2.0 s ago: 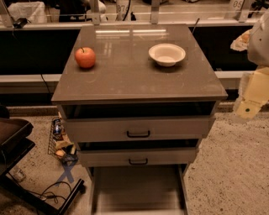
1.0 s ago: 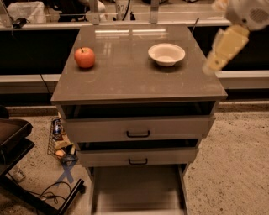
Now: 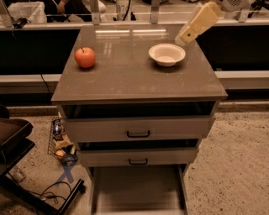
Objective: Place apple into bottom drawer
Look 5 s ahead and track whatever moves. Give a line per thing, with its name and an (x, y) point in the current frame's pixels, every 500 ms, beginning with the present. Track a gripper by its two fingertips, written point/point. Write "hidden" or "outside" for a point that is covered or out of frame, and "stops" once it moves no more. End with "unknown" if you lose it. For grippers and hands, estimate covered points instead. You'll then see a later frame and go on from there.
red apple: (85, 58) (85, 58) (85, 58) (85, 58) (85, 58) (85, 58) (85, 58) (84, 59) (80, 61) (78, 62) (76, 62)
robot gripper: (178, 43)/(191, 0) (149, 45)/(165, 0) (122, 52)/(144, 7) (105, 57)/(128, 15) (97, 58)/(119, 21) (88, 59)/(109, 27) (82, 63)/(102, 32) (79, 66)/(94, 40) (76, 64)/(84, 49) (74, 64)/(82, 49) (72, 65)/(80, 50)

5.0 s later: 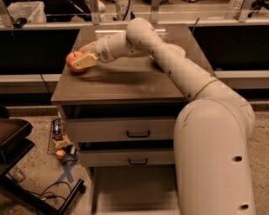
red apple: (76, 62) (75, 62) (74, 63) (74, 63) (72, 63) (69, 63) (66, 63) (64, 62) (72, 52) (87, 38) (109, 25)
robot gripper: (72, 65)/(80, 50) (71, 67)/(81, 48) (71, 75)/(88, 44) (65, 75)/(80, 44) (61, 75)/(74, 47) (58, 75)/(70, 50) (55, 75)/(66, 53) (56, 72)/(65, 54) (63, 62)/(74, 45) (76, 49)/(89, 32) (94, 38)/(107, 22)

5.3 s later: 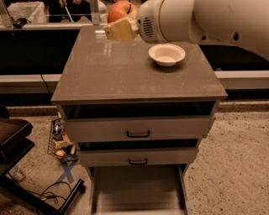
red apple: (123, 16) (126, 27) (135, 62) (152, 102) (169, 142) (179, 172) (177, 175) (180, 167) (190, 166) (199, 172) (196, 175)
robot gripper: (105, 30)/(120, 15) (108, 40)/(123, 26) (118, 73)/(134, 58) (137, 112)/(152, 96) (156, 152)/(170, 134) (168, 181)/(180, 163) (166, 184)/(179, 165) (171, 177)/(183, 160) (183, 175)/(194, 159) (192, 181)/(203, 166) (189, 184)/(200, 168)

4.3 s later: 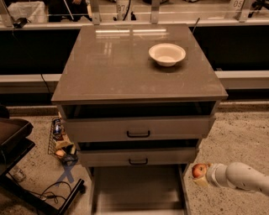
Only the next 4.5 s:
red apple: (200, 171) (197, 174) (189, 183) (178, 192) (170, 193) (155, 193) (150, 194) (150, 195) (153, 195) (156, 196)
robot gripper: (193, 180)/(204, 165) (190, 183)/(201, 167) (182, 192)/(192, 176) (171, 200)/(181, 184) (163, 202)/(173, 185) (149, 202)/(158, 185) (145, 203)/(154, 186) (144, 203)/(154, 186) (144, 208)/(156, 184) (144, 212)/(157, 181)

